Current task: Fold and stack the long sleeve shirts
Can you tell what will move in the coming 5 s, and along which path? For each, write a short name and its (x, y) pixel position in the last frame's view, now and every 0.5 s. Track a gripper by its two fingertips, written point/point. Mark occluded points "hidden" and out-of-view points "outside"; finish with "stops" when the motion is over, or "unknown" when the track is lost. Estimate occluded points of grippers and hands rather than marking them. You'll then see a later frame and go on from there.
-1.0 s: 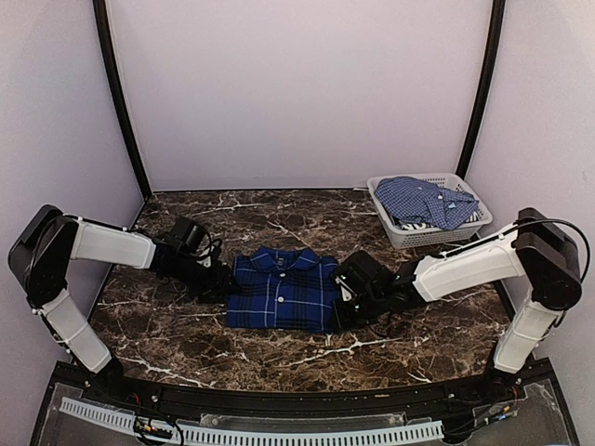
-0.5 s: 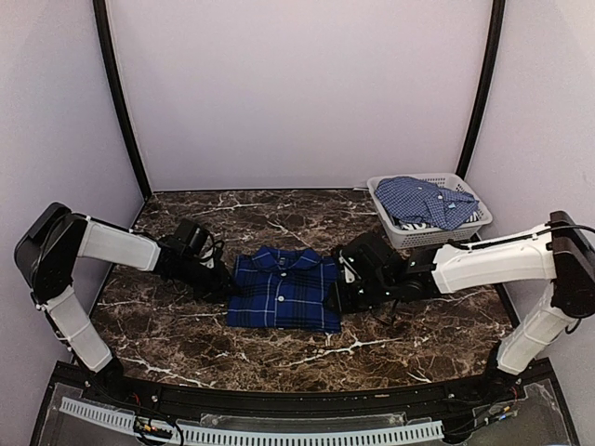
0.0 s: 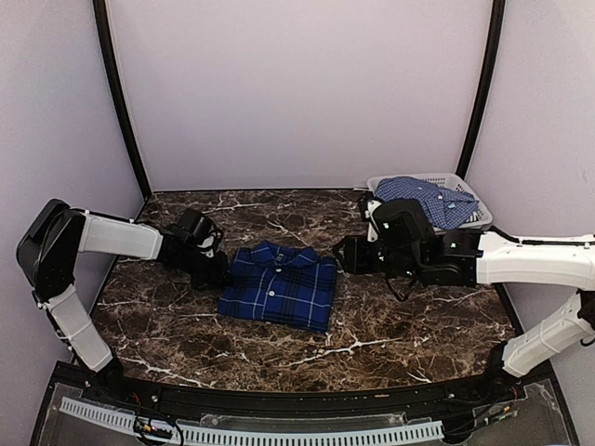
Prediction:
folded dark blue plaid shirt: (279, 286) (249, 260) (219, 234) (196, 217) (188, 215) (181, 213) (181, 216) (181, 216) (181, 216) hidden hidden
robot's left gripper: (230, 283)/(231, 282) (192, 252)/(193, 251) (174, 221)/(175, 221) (158, 207)/(159, 207) (145, 203)/(146, 202) (141, 203)/(148, 200) (137, 200)/(158, 191) (174, 204)/(203, 194) (221, 217)/(251, 214) (239, 219)/(267, 223) (236, 220)/(264, 225)
robot's right gripper: (334, 248)/(354, 248) (335, 217)/(360, 216) (325, 205)/(351, 203) (322, 207)/(348, 205) (320, 210)/(345, 208) (321, 212)/(346, 210) (316, 214)/(352, 211) (328, 210)/(366, 210) (347, 219)/(385, 220) (368, 218)/(404, 222) (365, 226)/(403, 229)

